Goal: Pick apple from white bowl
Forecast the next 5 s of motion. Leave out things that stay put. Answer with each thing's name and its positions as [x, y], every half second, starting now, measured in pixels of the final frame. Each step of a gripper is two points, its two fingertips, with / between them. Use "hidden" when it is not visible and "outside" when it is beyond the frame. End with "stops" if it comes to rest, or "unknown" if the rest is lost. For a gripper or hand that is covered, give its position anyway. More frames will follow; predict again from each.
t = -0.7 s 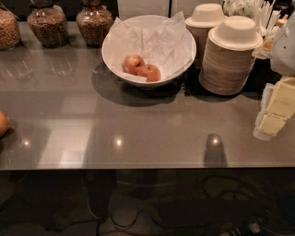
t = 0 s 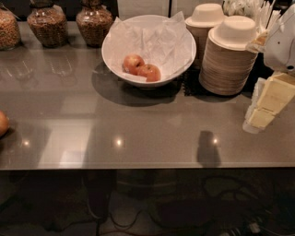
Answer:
robot gripper: [250, 130]/[247, 47] [212, 109]/[218, 31] [166, 82]/[177, 11] [165, 82]/[177, 11] [161, 79]/[174, 10] [155, 75]/[169, 10] [151, 69]/[163, 18] [149, 64]/[157, 27] [147, 66]/[156, 31] [146, 72]/[154, 38] [144, 78]/[152, 46]

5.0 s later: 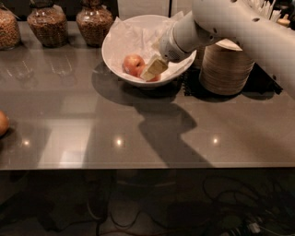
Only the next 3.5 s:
red apple: [149, 74] [149, 74] [149, 74] [150, 73] [151, 72] [152, 71] [153, 65] [153, 60]
robot gripper: [144, 78]/[152, 46] [143, 81]/[152, 50] [145, 82]/[152, 54] [147, 82]/[152, 59] [149, 83]/[153, 65] [150, 82]/[154, 65] [151, 77]/[155, 59] [151, 73]/[156, 53]

